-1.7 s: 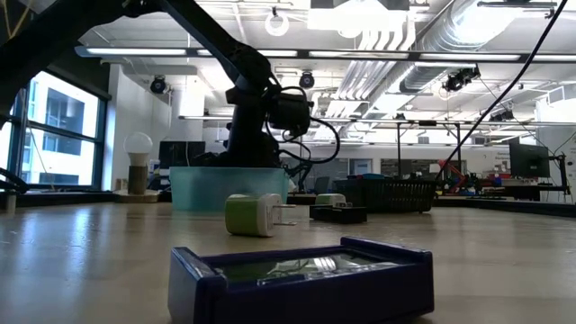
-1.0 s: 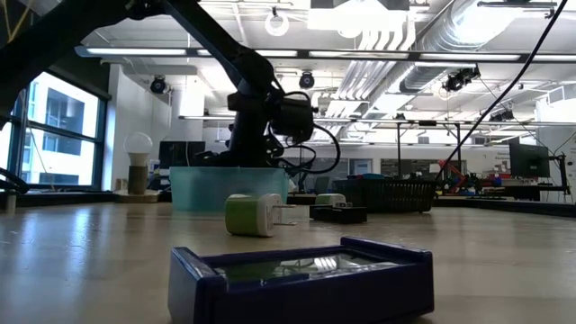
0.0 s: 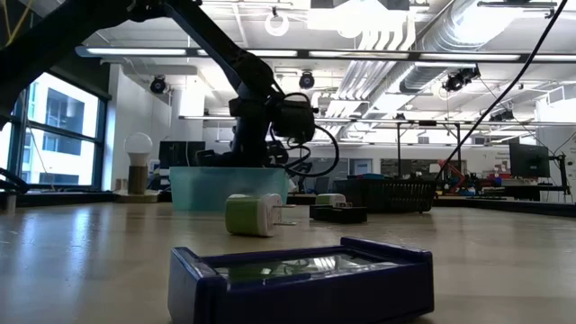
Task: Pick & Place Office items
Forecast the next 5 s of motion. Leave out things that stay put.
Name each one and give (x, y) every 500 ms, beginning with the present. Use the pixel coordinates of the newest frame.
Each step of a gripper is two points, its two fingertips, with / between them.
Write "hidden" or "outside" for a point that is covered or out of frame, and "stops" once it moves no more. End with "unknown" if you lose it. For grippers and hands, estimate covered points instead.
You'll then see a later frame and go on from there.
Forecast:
robot's left gripper: (242, 181)/(229, 184) (243, 181)/(229, 183) (243, 181)/(229, 183) (244, 177)/(231, 180) (254, 143)/(241, 147) (266, 46)/(266, 47) outside outside outside outside outside

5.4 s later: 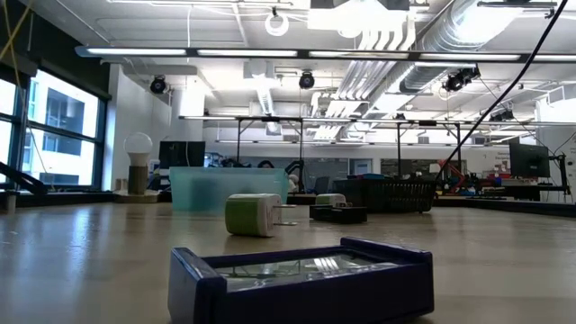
dark blue box with glossy window: (301, 282) (301, 282) (301, 281) (301, 280) (301, 279) (323, 276) (350, 273) (377, 269) stops
robot's left gripper: outside (197, 107)/(145, 17) (223, 189)/(223, 180) (237, 247)/outside (248, 273)/outside (276, 269)/(306, 299) (282, 313)/(282, 314) (287, 315)/(288, 316) outside outside outside

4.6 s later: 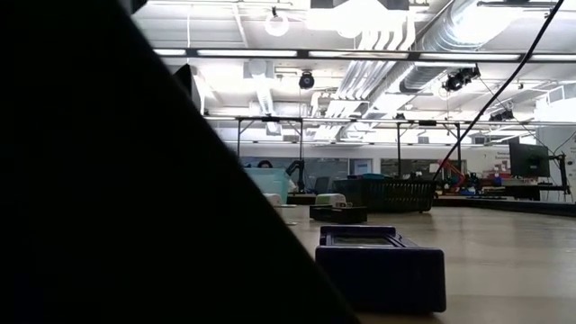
robot's left gripper: outside outside (189, 286)/outside (292, 32)/outside outside outside outside outside (40, 19)/outside outside (104, 3)/outside
robot's right gripper: outside outside outside outside outside outside outside outside outside outside/(369, 27) (441, 197)/(319, 166)

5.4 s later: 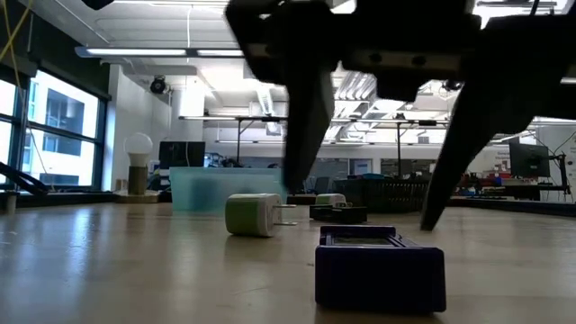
dark blue box with glossy window: (377, 269) (377, 269) (377, 271) (360, 266) (392, 166) (445, 47) hidden hidden hidden hidden hidden
robot's left gripper: (103, 4)/outside (113, 6)/outside (126, 12)/outside (138, 9)/outside (84, 24)/outside outside outside outside outside outside outside
robot's right gripper: (419, 222)/(304, 193) (419, 256)/(304, 226) (434, 282)/(318, 260) (418, 279)/(353, 270) (464, 218)/(403, 221) outside/(489, 30) outside outside outside outside outside

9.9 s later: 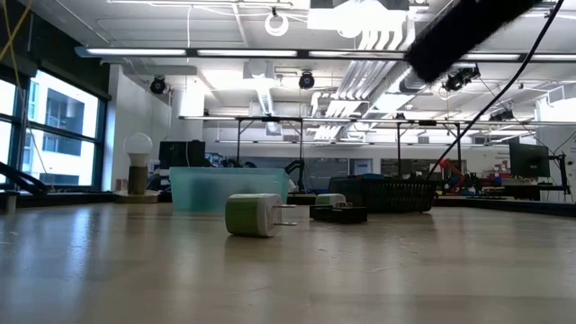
dark blue box with glossy window: (447, 40) (418, 78) (412, 101) (411, 119) (406, 137) (397, 153) (400, 173) (396, 185) (394, 191) stops
robot's left gripper: outside (244, 9)/outside (249, 73)/(250, 64) (243, 60)/(239, 47) (245, 68)/(243, 58) (249, 98)/(249, 91) (249, 95)/(248, 86) (249, 95)/(248, 87) (249, 96)/(248, 87) (244, 102)/(243, 94) (244, 101)/(242, 93)
robot's right gripper: (471, 32)/(470, 36) (428, 81)/(429, 80) (426, 88)/(425, 87) (418, 120)/(416, 120) (420, 144)/(416, 143) (408, 150)/(405, 149) (411, 173)/(407, 172) (408, 178)/(404, 177) (400, 185)/(392, 183) (406, 184)/(399, 183) (411, 181)/(404, 179)

